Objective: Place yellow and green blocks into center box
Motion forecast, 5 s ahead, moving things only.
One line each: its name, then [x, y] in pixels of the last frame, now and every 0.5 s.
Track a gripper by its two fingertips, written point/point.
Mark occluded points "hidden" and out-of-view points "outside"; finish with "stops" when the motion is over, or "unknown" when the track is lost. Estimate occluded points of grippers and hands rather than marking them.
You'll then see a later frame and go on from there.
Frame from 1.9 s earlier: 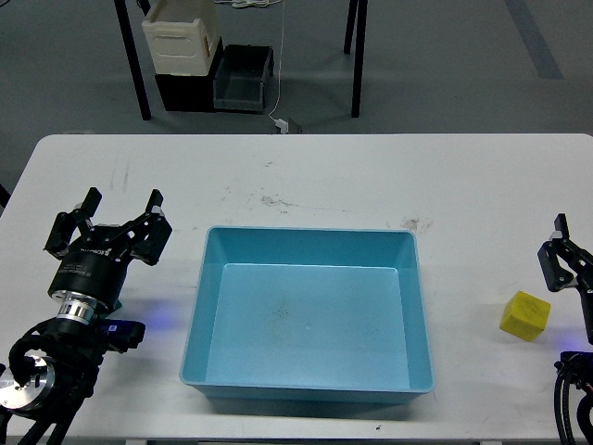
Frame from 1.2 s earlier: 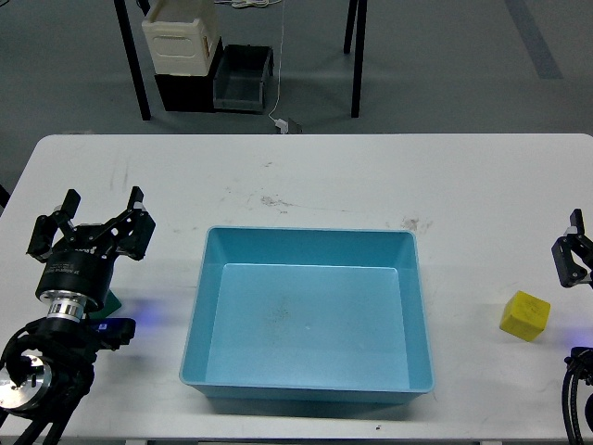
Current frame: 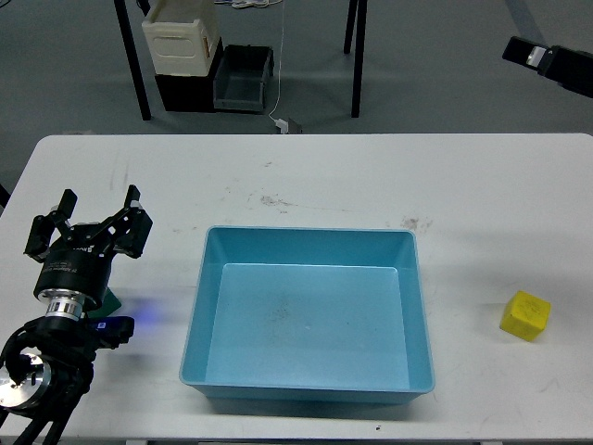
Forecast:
yellow block: [525, 316] [525, 316] [525, 316] [525, 316] [525, 316] [522, 319] [538, 181] [492, 91] [452, 74] [388, 103] [332, 215]
left gripper: [70, 192]/[133, 187] [69, 191]/[132, 187] [68, 190]/[131, 186] [68, 191]/[131, 187] [68, 192]/[131, 188] [68, 193]/[131, 188] [67, 193]/[130, 189] [57, 190]/[120, 185] [54, 190]/[118, 185] [53, 191]/[117, 186] [43, 188]/[107, 181]
right gripper: [507, 46]/[508, 56] [527, 145]/[517, 171] [546, 244]/[526, 287] [538, 278]/[514, 325] [520, 288]/[499, 335] [520, 301]/[500, 336] [524, 172]/[513, 188] [474, 88]/[465, 99] [434, 71]/[425, 84] [372, 98]/[363, 115] [326, 205]/[315, 232]

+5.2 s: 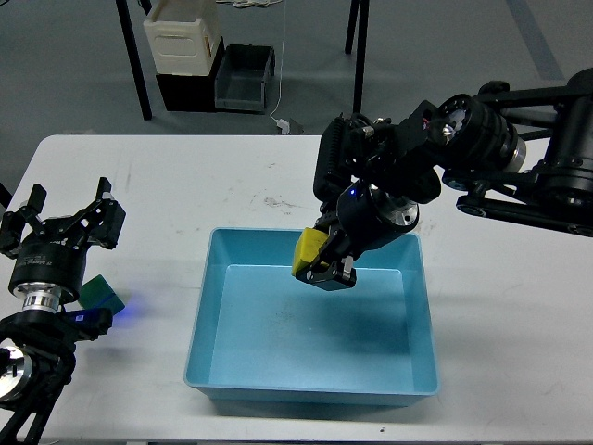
yellow block: [312, 255] [342, 307] [338, 315] stops
left gripper: [39, 186]/[104, 180] [32, 180]/[97, 173] [15, 164]/[78, 160] [0, 126]/[28, 121] [0, 116]/[0, 108] outside [105, 126]/[135, 142] [125, 204]/[154, 249] [95, 253]/[120, 299] [78, 261]/[105, 304] [80, 268]/[106, 310]
right gripper: [309, 243]/[298, 273] [338, 291]/[328, 324] [333, 266]/[323, 321] [292, 198]/[270, 247] [274, 92]/[242, 121] [386, 20]/[388, 9] [545, 62]/[578, 22] outside outside outside outside

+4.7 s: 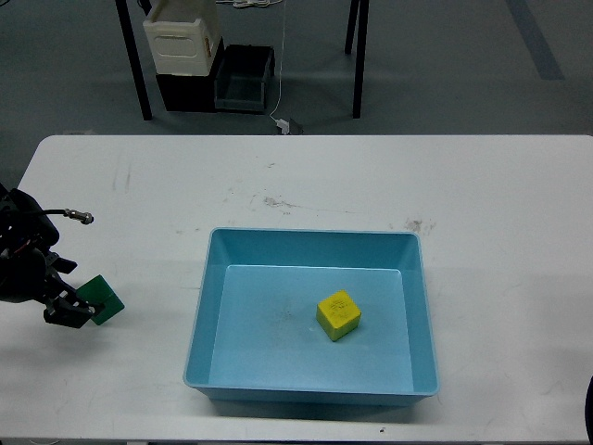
green block: [98, 299] [98, 299] [100, 299] [98, 265] [168, 174] [243, 174] [284, 252] [304, 298] [296, 307] stops
left gripper: [76, 266]/[102, 308] [84, 270]/[109, 311] [93, 278]/[111, 310] [94, 250]/[109, 275] [162, 158]/[177, 188] [238, 156]/[249, 191] [286, 237]/[291, 270] [312, 276]/[316, 311] [318, 238]/[332, 285] [231, 101]/[261, 161] [97, 86]/[157, 131]
right gripper: outside outside outside outside outside outside outside outside outside [591, 177]/[591, 179] [570, 176]/[591, 177]

